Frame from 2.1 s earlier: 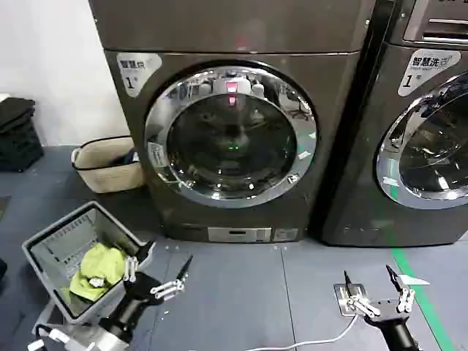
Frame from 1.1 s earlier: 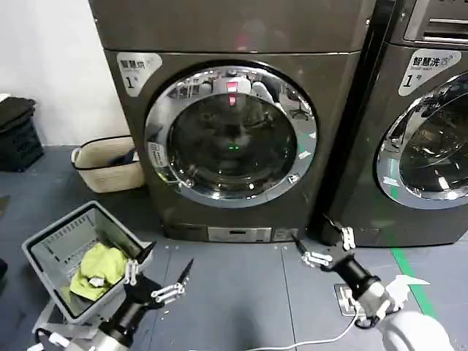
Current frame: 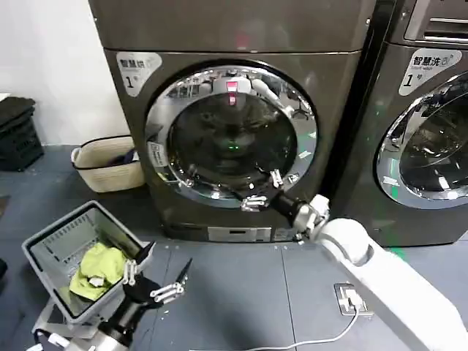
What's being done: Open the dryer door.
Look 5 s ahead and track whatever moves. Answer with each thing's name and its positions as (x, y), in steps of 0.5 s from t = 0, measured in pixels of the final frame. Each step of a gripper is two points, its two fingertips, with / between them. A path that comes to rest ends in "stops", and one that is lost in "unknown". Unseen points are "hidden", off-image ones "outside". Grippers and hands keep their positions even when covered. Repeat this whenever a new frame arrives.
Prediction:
round chrome and glass dryer door: (231, 137) (231, 137) (231, 137) (231, 137) (231, 137) (231, 137) (231, 137) (230, 140) (228, 145) (227, 151) (228, 160)
left gripper: (155, 241)/(192, 257) (154, 241)/(191, 258) (153, 241)/(190, 257) (153, 241)/(190, 258) (152, 241)/(189, 259) (150, 241)/(188, 257) (147, 241)/(186, 255) (144, 240)/(184, 255) (130, 235)/(169, 249) (80, 231)/(120, 242) (80, 217)/(118, 227)
right gripper: (230, 191)/(256, 167) (211, 184)/(238, 159) (196, 178)/(221, 154) (187, 175)/(214, 151) (170, 174)/(198, 148) (158, 174)/(184, 149) (146, 177)/(171, 152) (135, 188)/(164, 159) (137, 201)/(164, 173) (146, 217)/(165, 184) (154, 241)/(172, 200)

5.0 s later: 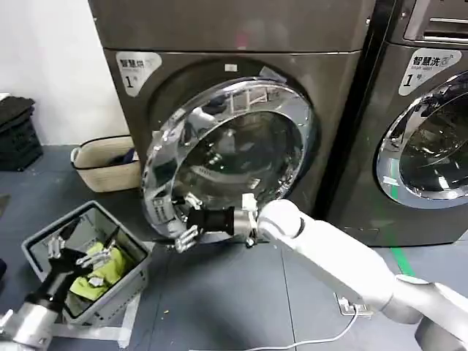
round chrome and glass dryer door: (228, 160) (234, 169) (240, 179) (247, 186) (253, 191) (273, 199) (292, 207) (344, 216) (383, 213) (400, 196) (403, 179)
left gripper: (80, 217)/(118, 227) (102, 200)/(136, 210) (128, 185)/(158, 199) (173, 181)/(200, 213) (199, 184)/(217, 219) (227, 185)/(248, 222) (255, 187)/(280, 225) (283, 184)/(306, 222) (313, 180)/(332, 217) (334, 175)/(358, 207) (346, 172)/(372, 202)
right gripper: (154, 241)/(172, 200) (174, 267)/(186, 220) (199, 289)/(205, 235) (240, 289)/(242, 235) (316, 263)/(337, 223) outside outside outside outside outside outside

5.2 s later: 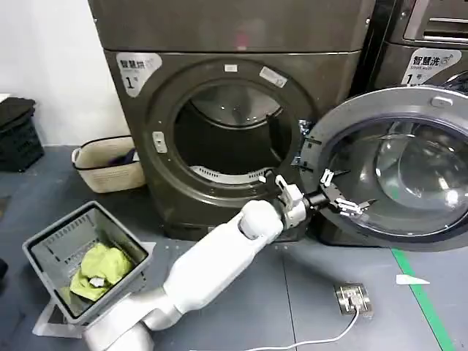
left gripper: (350, 171)/(377, 200) (354, 171)/(380, 199) (357, 171)/(383, 199) (320, 173)/(346, 204) (231, 171)/(259, 192) (159, 184)/(190, 191) (123, 197)/(153, 195) (108, 208)/(135, 201) (98, 227)/(122, 216) (92, 247)/(114, 234) (88, 254)/(107, 236)

